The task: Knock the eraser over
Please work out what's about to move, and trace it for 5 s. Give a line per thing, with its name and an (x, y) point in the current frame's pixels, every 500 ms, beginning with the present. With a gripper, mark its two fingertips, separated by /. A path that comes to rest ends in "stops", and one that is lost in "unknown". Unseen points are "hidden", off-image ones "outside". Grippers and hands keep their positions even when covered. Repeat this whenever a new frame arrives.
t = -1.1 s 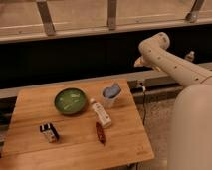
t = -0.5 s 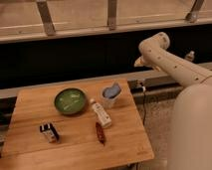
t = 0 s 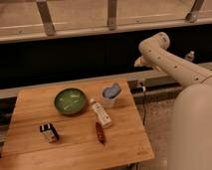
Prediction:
robot's right gripper: (137, 66)/(157, 70) (137, 67)/(157, 70) (143, 68)/(150, 69) (143, 68)/(144, 68) (125, 70)/(126, 70) (125, 70)/(126, 70) (120, 72)/(122, 72) (103, 82)/(105, 82) (98, 87)/(99, 86) (96, 88)/(97, 87) (82, 102)/(83, 101)

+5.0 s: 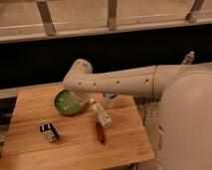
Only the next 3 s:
black and white eraser: (50, 133) (50, 133) (50, 133) (50, 133) (50, 133) (48, 133) (43, 135)
robot's right gripper: (82, 102)/(83, 101) (77, 112)/(78, 111) (74, 114)/(75, 113) (68, 128)/(69, 126) (72, 139)/(73, 137) (63, 136)/(64, 135) (47, 126)/(48, 125)

